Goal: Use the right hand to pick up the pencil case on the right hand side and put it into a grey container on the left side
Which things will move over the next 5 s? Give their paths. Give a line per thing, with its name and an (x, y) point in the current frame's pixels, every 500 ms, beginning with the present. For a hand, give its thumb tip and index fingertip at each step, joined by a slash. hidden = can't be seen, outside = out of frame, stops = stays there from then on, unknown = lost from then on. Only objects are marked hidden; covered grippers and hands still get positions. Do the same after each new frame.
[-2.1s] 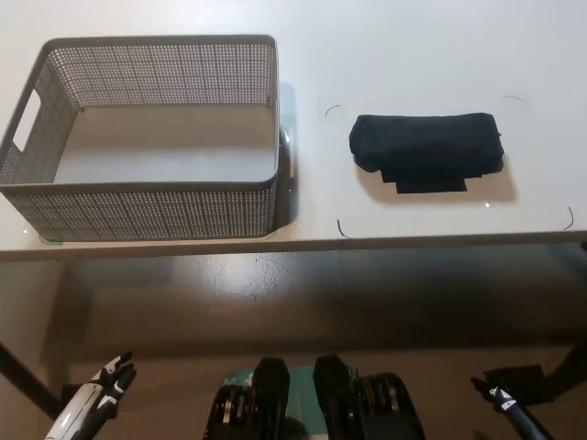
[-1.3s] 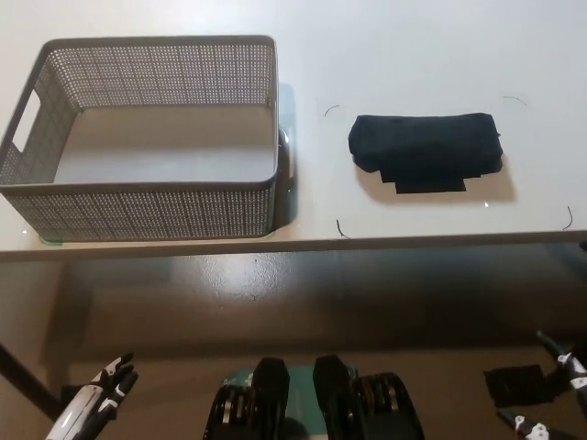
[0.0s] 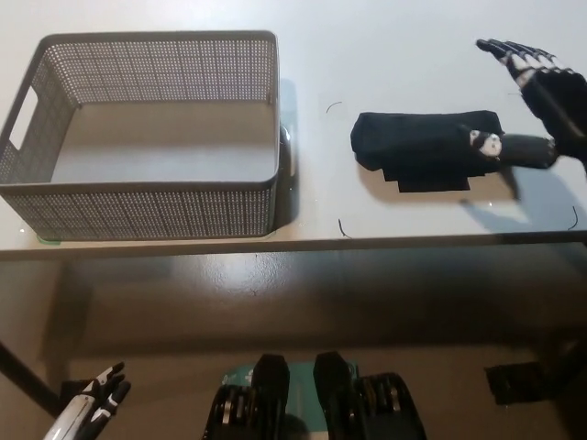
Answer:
black fabric pencil case: (427, 146) (427, 146) (427, 146) (427, 146) (425, 145) (421, 145) (422, 149) (427, 154) (432, 155) (422, 139) (377, 86)
left robot hand: (128, 383)/(122, 364) (129, 384)/(124, 365) (138, 383)/(133, 363) (141, 385)/(136, 364) (142, 387)/(137, 366) (146, 388)/(141, 366) (149, 389)/(144, 365) (152, 387)/(147, 364) (152, 379)/(147, 355) stops
right robot hand: (460, 128)/(477, 43) (433, 128)/(456, 44) (425, 122)/(444, 40) (403, 142)/(421, 65) (373, 179)/(393, 108) (356, 192)/(374, 127) (365, 183)/(375, 133) (380, 164)/(378, 135) (386, 153)/(379, 131) (375, 130)/(368, 107) (325, 68)/(318, 38)

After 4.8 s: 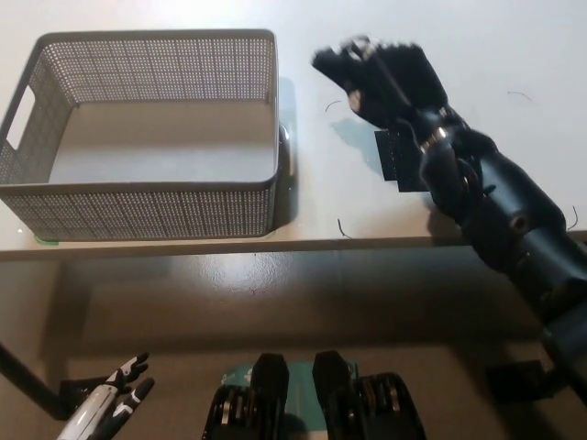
black fabric pencil case: (401, 106) (342, 55) (233, 41) (167, 58) (164, 103) (105, 168) stops
left robot hand: (152, 379)/(147, 355) (152, 383)/(147, 358) (158, 390)/(151, 365) (176, 388)/(169, 360) (195, 379)/(187, 351) (212, 376)/(200, 345) (212, 388)/(198, 354) (209, 402)/(194, 369) (199, 404)/(187, 379) (178, 399)/(168, 382) (146, 401)/(141, 387)
right robot hand: (349, 88)/(343, 60) (289, 38)/(280, 4) (180, 32)/(168, 0) (116, 55)/(105, 16) (115, 78)/(97, 36) (133, 124)/(124, 19) (199, 92)/(218, 7) (293, 78)/(338, 0) (401, 164)/(446, 71) (458, 349)/(500, 283) (463, 428)/(502, 374)

